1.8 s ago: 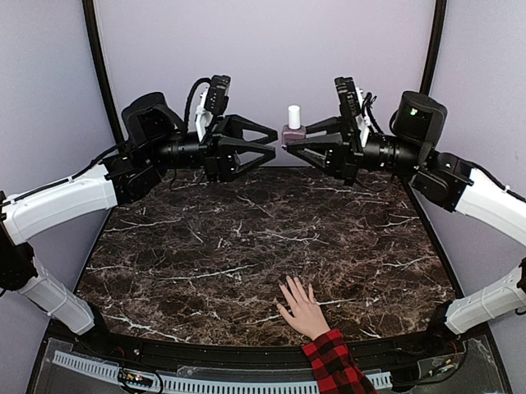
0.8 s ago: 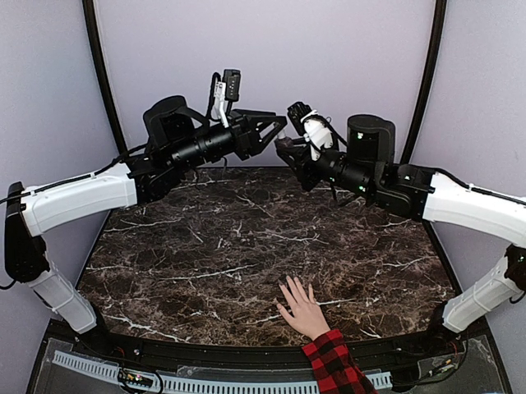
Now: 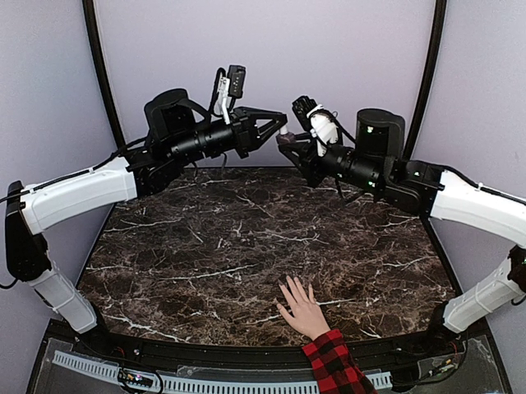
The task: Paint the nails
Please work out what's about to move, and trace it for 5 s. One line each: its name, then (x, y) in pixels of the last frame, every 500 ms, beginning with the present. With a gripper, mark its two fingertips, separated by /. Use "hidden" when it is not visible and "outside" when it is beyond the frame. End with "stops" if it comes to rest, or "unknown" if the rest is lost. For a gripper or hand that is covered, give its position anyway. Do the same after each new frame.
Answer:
mauve nail polish bottle: (286, 140) (289, 143) (288, 162) (287, 163) (290, 170) (293, 177) (295, 188) (293, 191) (291, 195) (286, 209) (283, 222)
white nail polish cap: (283, 126) (288, 126) (287, 144) (286, 145) (287, 154) (288, 163) (288, 175) (285, 179) (282, 182) (279, 195) (275, 209)
robot's left gripper: (283, 118)/(286, 120) (292, 118)/(292, 121) (293, 138)/(291, 143) (285, 128)/(285, 138) (268, 123)/(277, 138) (261, 146)/(268, 157) (275, 174)/(281, 180) (278, 177)/(283, 181) (279, 178)/(281, 179) (276, 190)/(277, 193) (275, 207)/(273, 212)
robot's right gripper: (280, 148)/(286, 142) (282, 151)/(285, 143) (283, 175)/(282, 166) (283, 172)/(283, 164) (289, 154)/(292, 147) (291, 185)/(295, 178) (292, 194)/(297, 187) (289, 198)/(294, 190) (287, 201)/(292, 194) (284, 216)/(287, 207) (282, 235)/(282, 227)

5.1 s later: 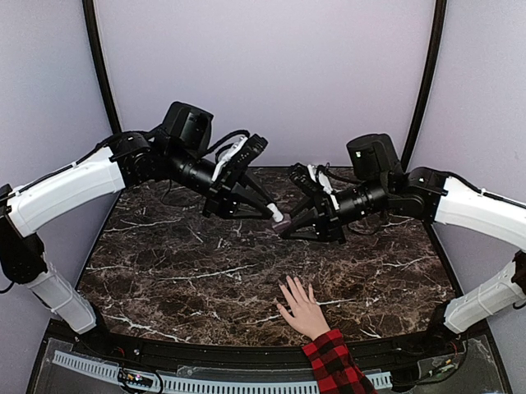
mauve nail polish bottle: (283, 226) (292, 191) (296, 170) (289, 174) (288, 172) (288, 172) (290, 175) (285, 190) (287, 182) (293, 162) (291, 161)
white nail polish cap: (275, 213) (287, 177) (292, 155) (285, 161) (284, 159) (284, 159) (287, 159) (283, 173) (284, 164) (290, 146) (287, 146)
robot's left gripper: (275, 205)/(271, 216) (248, 148)/(251, 162) (260, 147)/(267, 150) (276, 154)/(283, 157) (280, 153)/(285, 154) (283, 154)/(285, 155) (289, 155)/(289, 158) (288, 169)/(284, 174) (284, 159)/(278, 169) (263, 135)/(268, 145) (273, 145)/(283, 151)
robot's right gripper: (282, 234)/(281, 226) (289, 193)/(292, 186) (292, 176)/(297, 170) (285, 180)/(292, 175) (283, 179)/(289, 173) (283, 179)/(289, 174) (285, 183)/(287, 177) (282, 202)/(280, 194) (284, 189)/(283, 181) (289, 166)/(293, 160) (285, 167)/(291, 162)

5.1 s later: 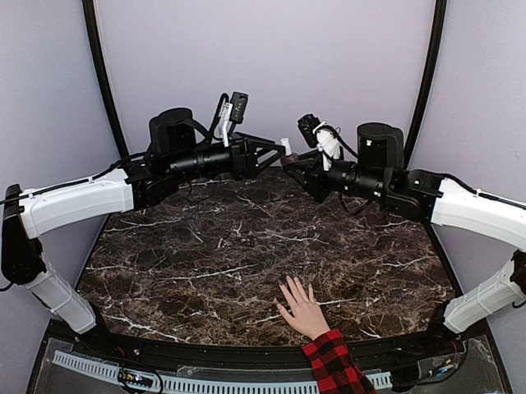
mauve nail polish bottle: (290, 162) (288, 163) (288, 163) (289, 166) (285, 171) (286, 165) (288, 156) (292, 147) (283, 156) stops
white nail polish cap: (286, 147) (284, 150) (286, 150) (287, 151) (284, 154) (284, 147) (286, 138) (290, 132) (280, 142) stops
robot's left gripper: (274, 144)/(284, 150) (281, 139)/(289, 143) (285, 143)/(288, 145) (290, 145)/(290, 148) (289, 151)/(286, 155) (292, 153)/(283, 162) (256, 119)/(254, 134) (266, 130)/(275, 137) (279, 131)/(288, 136) (283, 136)/(286, 137) (287, 136)/(289, 139)
robot's right gripper: (285, 167)/(291, 162) (283, 170)/(289, 165) (283, 169)/(289, 164) (284, 174)/(287, 167) (281, 185)/(279, 178) (283, 183)/(278, 176) (283, 159)/(284, 152) (288, 152)/(294, 147) (278, 162)/(284, 157) (277, 163)/(284, 157) (278, 166)/(282, 160)

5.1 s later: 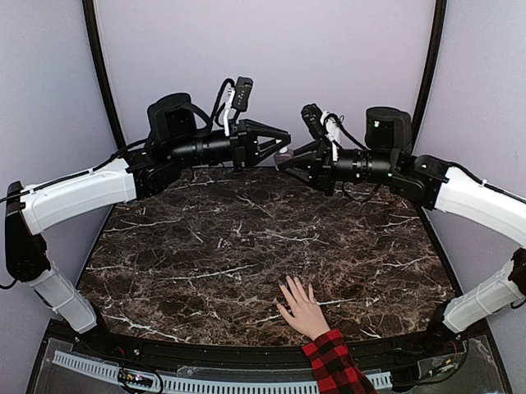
mauve nail polish bottle: (284, 159) (284, 164) (284, 170) (286, 160) (289, 150) (283, 151) (284, 153) (285, 155) (285, 162) (283, 171) (283, 170)
robot's left gripper: (288, 137)/(290, 140) (293, 148)/(291, 152) (290, 146)/(285, 154) (260, 112)/(265, 121) (270, 128)/(280, 134) (274, 130)/(283, 134) (279, 131)/(282, 132) (284, 133)/(286, 135) (285, 140)/(284, 144) (286, 149)/(282, 154) (290, 147)/(281, 156)
robot's right gripper: (279, 167)/(282, 161) (282, 183)/(280, 176) (282, 185)/(279, 178) (283, 167)/(285, 161) (284, 156)/(290, 151) (278, 157)/(285, 152) (277, 156)/(284, 150) (280, 159)/(284, 153) (280, 172)/(280, 165) (281, 183)/(277, 177) (281, 182)/(276, 175)

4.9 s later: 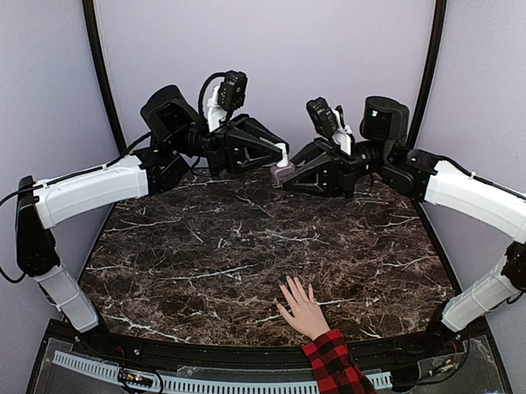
mauve nail polish bottle: (283, 173) (288, 149) (286, 151) (276, 159) (279, 155) (280, 154) (282, 157) (280, 166) (279, 169) (284, 169) (282, 167)
white nail polish cap: (282, 154) (285, 131) (282, 135) (271, 146) (274, 142) (275, 141) (277, 143) (276, 151) (275, 153) (280, 153) (279, 152)
robot's left gripper: (288, 148)/(281, 155) (258, 124)/(256, 133) (258, 120)/(266, 124) (275, 133)/(280, 135) (277, 132)/(283, 134) (280, 134)/(282, 135) (284, 136)/(285, 138) (286, 143)/(285, 146) (282, 141)/(280, 145) (259, 125)/(260, 133) (272, 142)/(277, 152)
robot's right gripper: (282, 185)/(276, 179) (284, 155)/(286, 149) (281, 156)/(287, 151) (273, 165)/(280, 159) (277, 160)/(284, 155) (278, 160)/(284, 154) (277, 163)/(283, 157) (277, 174)/(278, 168) (277, 176)/(277, 169) (282, 175)/(285, 168) (279, 175)/(282, 168)

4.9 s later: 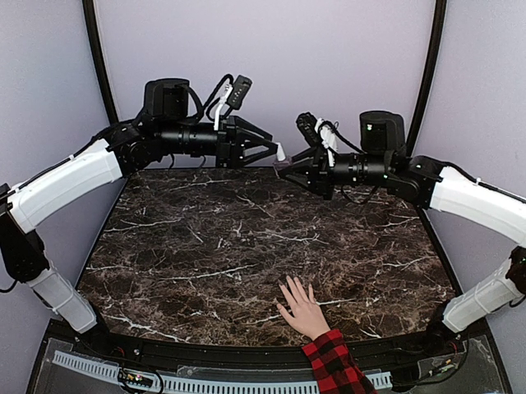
mauve nail polish bottle: (283, 167) (281, 169) (280, 168) (263, 156) (249, 177) (243, 209) (244, 227) (245, 234) stops
white nail polish cap: (279, 152) (277, 155) (276, 154) (258, 143) (244, 167) (242, 201) (244, 217) (245, 224) stops
robot's left gripper: (270, 138)/(275, 148) (276, 146)/(280, 152) (278, 146)/(279, 149) (256, 135)/(258, 137) (243, 161)/(246, 163) (243, 196)/(246, 198) (245, 211)/(248, 213) (245, 220)/(248, 222) (241, 219)/(252, 226) (235, 202)/(259, 215) (203, 171)/(229, 175)
robot's right gripper: (280, 174)/(283, 167) (277, 176)/(280, 169) (276, 174)/(279, 168) (283, 184)/(296, 163) (308, 181)/(332, 161) (320, 178)/(346, 163) (320, 177)/(346, 163) (319, 178)/(345, 164) (319, 179)/(345, 165) (320, 178)/(346, 165) (332, 178)/(357, 171)

